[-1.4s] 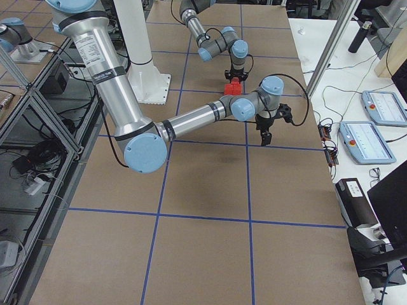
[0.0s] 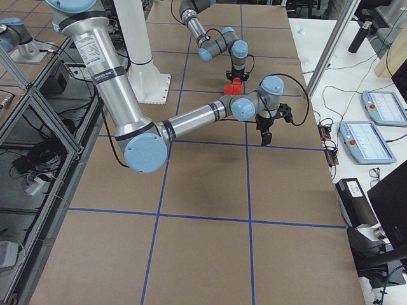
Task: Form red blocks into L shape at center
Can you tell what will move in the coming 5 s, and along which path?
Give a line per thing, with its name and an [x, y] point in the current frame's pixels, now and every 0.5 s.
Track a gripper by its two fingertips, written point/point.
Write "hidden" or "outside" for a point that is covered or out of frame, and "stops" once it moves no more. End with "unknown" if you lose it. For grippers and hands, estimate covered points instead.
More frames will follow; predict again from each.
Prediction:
robot's left gripper: [233, 83]/[241, 83] [232, 83]/[240, 84] [232, 83]/[240, 84] [232, 83]/[240, 84] [230, 83]/[242, 84] [231, 79]/[244, 81] [234, 67]/[246, 72] [231, 45]/[238, 54] [234, 19]/[234, 27] [240, 1]/[238, 9] outside/[235, 3]
robot's right gripper: [258, 130]/[263, 145] [258, 130]/[263, 145] [258, 130]/[264, 145] [258, 130]/[264, 145] [258, 130]/[264, 145] [259, 129]/[264, 144] [261, 125]/[267, 140] [262, 131]/[268, 146] [263, 142]/[267, 158] [260, 157]/[263, 176] [245, 182]/[245, 204]

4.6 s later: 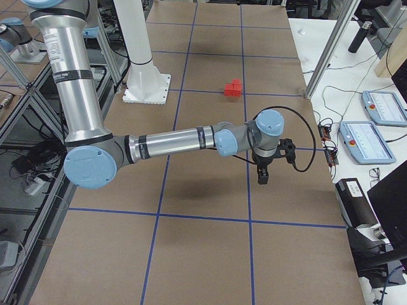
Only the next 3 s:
robot's right gripper: [257, 163]/[260, 183] [240, 186]/[240, 208] [231, 195]/[229, 218] [238, 191]/[237, 214] [241, 182]/[242, 204] stops

